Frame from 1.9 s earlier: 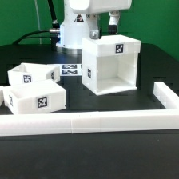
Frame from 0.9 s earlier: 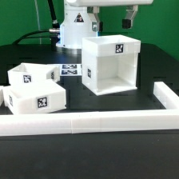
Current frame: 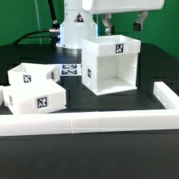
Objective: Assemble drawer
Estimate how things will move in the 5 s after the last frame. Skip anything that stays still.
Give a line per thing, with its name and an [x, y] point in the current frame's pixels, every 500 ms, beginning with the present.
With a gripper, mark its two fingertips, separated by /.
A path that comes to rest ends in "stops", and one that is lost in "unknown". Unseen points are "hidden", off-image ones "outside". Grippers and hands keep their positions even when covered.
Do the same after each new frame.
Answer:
white drawer housing: [111, 64] [111, 64] [111, 64] [111, 64] [110, 65] [110, 65] [112, 72] [114, 81] [113, 81] [113, 81] [113, 78]
gripper: [113, 33]/[135, 31] [115, 36]/[137, 33] [116, 44]/[138, 41] [122, 47]/[131, 45] [126, 46]/[127, 46] [126, 46]/[127, 46] [130, 52]/[132, 52] [134, 59]/[136, 59] [137, 60]/[139, 60] [138, 59]/[139, 59] [140, 61]/[141, 60]

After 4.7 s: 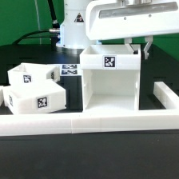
white drawer housing: [111, 80] [115, 77] [125, 75] [136, 75] [145, 79] [147, 81] [150, 84] stops
gripper: [139, 60]/[141, 59] [141, 59]/[143, 59] [148, 58]/[149, 58] [148, 60]/[149, 60] [154, 66]/[154, 66] [158, 70]/[159, 71] [156, 68]/[165, 73] [151, 55]/[171, 57] [137, 38]/[164, 34] [120, 36]/[154, 30] [112, 34]/[147, 28]

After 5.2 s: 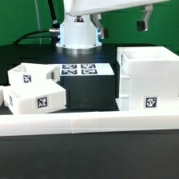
white drawer with knob: [35, 98] [35, 98] [35, 98] [35, 98] [35, 98] [35, 98] [36, 97] [37, 97] [42, 94] [53, 90] [61, 92]
gripper: [107, 37]/[139, 31] [68, 47]/[97, 42] [64, 50]/[93, 45] [46, 68]/[73, 63] [39, 89]/[66, 83] [40, 97]/[65, 91] [49, 95]/[58, 93] [53, 94]/[54, 94] [59, 87]/[60, 87] [61, 85]/[63, 85] [67, 87]/[67, 86]

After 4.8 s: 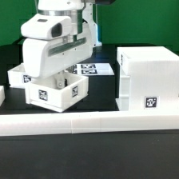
white drawer with knob: [57, 91] [66, 93] [79, 95] [93, 98] [99, 101] [103, 101] [106, 101] stops
gripper: [63, 86]/[64, 85] [66, 88]/[66, 87] [70, 89]/[70, 88] [83, 92]/[83, 92] [85, 95]/[85, 95] [91, 96]/[91, 95] [92, 96]/[92, 95] [93, 96]/[93, 95] stops

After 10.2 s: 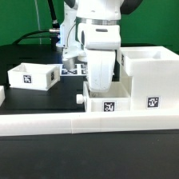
white drawer with knob: [107, 101] [110, 101] [111, 102] [112, 102] [112, 103] stops
gripper: [92, 96]/[92, 96] [95, 96]/[95, 96] [99, 96]/[99, 96] [98, 97]/[98, 96] [98, 98]/[98, 97] [98, 100]/[98, 95] [103, 93]/[102, 82] [90, 82]/[89, 72] [70, 85]/[69, 75] [59, 95]/[59, 84] [80, 104]/[77, 91]

